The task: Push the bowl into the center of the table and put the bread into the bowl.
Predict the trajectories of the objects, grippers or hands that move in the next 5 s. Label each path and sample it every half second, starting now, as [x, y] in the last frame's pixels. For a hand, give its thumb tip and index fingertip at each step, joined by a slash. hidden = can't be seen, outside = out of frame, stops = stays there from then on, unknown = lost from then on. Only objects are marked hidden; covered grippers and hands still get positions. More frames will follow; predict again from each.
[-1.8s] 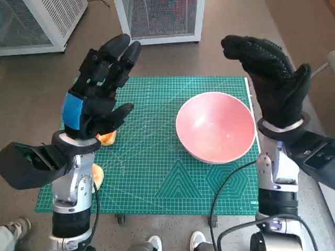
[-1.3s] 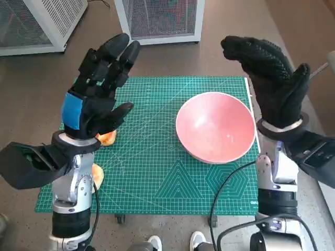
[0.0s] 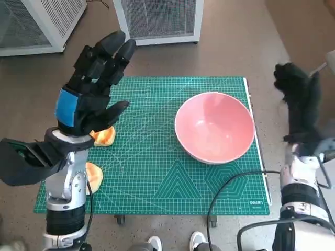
pink bowl: [216, 128] [212, 129] [208, 129] [199, 130] [188, 131] [176, 131] [173, 132] stops
left robot hand: [128, 103]/[133, 40] [128, 104]/[133, 41] [127, 104]/[132, 42] [124, 106]/[129, 43] [121, 107]/[123, 44] [117, 109]/[118, 45] [116, 112]/[116, 48] [120, 112]/[120, 49] [125, 113]/[126, 49] [123, 112]/[125, 44] [108, 118]/[110, 48]
right robot hand: [317, 73]/[278, 67] [292, 81]/[261, 78] [267, 88]/[244, 88] [250, 89]/[230, 90] [239, 84]/[218, 86] [227, 79]/[206, 82] [221, 80]/[202, 84] [248, 57]/[220, 53] [285, 59]/[221, 38] [295, 89]/[219, 60] [298, 96]/[218, 65]

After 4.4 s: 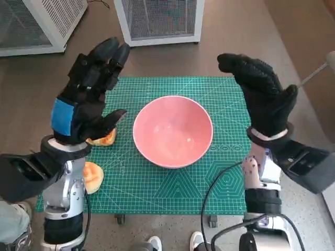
long ridged bread: [96, 134] [96, 134] [96, 134] [96, 134] [96, 134] [96, 134] [96, 134] [96, 134] [96, 133] [96, 130] [95, 127]
left robot hand: [126, 111]/[127, 44] [113, 113]/[114, 44] [87, 136]/[94, 65] [83, 143]/[92, 78] [83, 145]/[94, 90] [85, 147]/[98, 99] [89, 147]/[104, 106] [93, 147]/[109, 113] [96, 145]/[111, 116] [98, 141]/[111, 117] [97, 138]/[110, 115]
right robot hand: [295, 87]/[219, 58] [297, 96]/[217, 65] [302, 97]/[221, 65] [303, 98]/[223, 66] [304, 99]/[225, 68] [304, 99]/[226, 68] [305, 99]/[227, 68] [306, 99]/[228, 68] [307, 99]/[229, 68] [309, 100]/[229, 68] [310, 101]/[230, 68]

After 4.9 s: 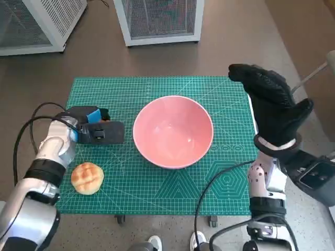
long ridged bread: [95, 129] [96, 118] [124, 111] [150, 109] [166, 121] [168, 132] [170, 139] [173, 136] [173, 136] [172, 139] [172, 140]
left robot hand: [97, 140]/[109, 117] [98, 130]/[112, 107] [120, 122]/[143, 99] [141, 118]/[171, 96] [157, 128]/[188, 110] [156, 131]/[191, 107] [152, 135]/[190, 104] [137, 138]/[172, 97] [110, 156]/[142, 106] [77, 183]/[105, 125] [66, 195]/[93, 137]

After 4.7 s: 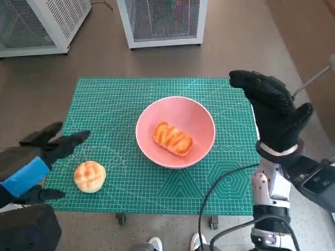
round bread bun: [87, 178] [87, 178] [87, 178] [87, 178] [87, 178] [89, 177] [87, 174] [85, 166] [87, 148] [113, 133] [144, 119]
left robot hand: [64, 195]/[90, 133] [68, 196]/[96, 140] [72, 197]/[103, 147] [76, 195]/[105, 150] [83, 193]/[108, 154] [87, 190]/[108, 161] [86, 187]/[106, 165] [83, 179]/[104, 159] [81, 160]/[106, 139] [106, 146]/[132, 125] [138, 132]/[165, 112]

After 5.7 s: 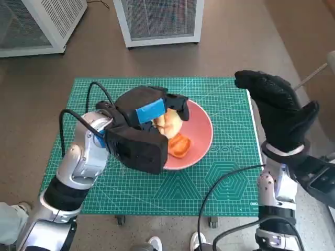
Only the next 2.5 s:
round bread bun: [166, 123] [168, 120] [185, 140] [188, 134] [180, 125] [181, 125]
left robot hand: [159, 133]/[186, 118] [162, 134]/[192, 101] [162, 134]/[184, 78] [143, 118]/[142, 56] [128, 104]/[122, 43] [124, 102]/[121, 42]
right robot hand: [316, 103]/[237, 75] [315, 103]/[236, 74] [313, 102]/[234, 74] [314, 93]/[232, 65] [315, 80]/[230, 52] [314, 73]/[229, 46]

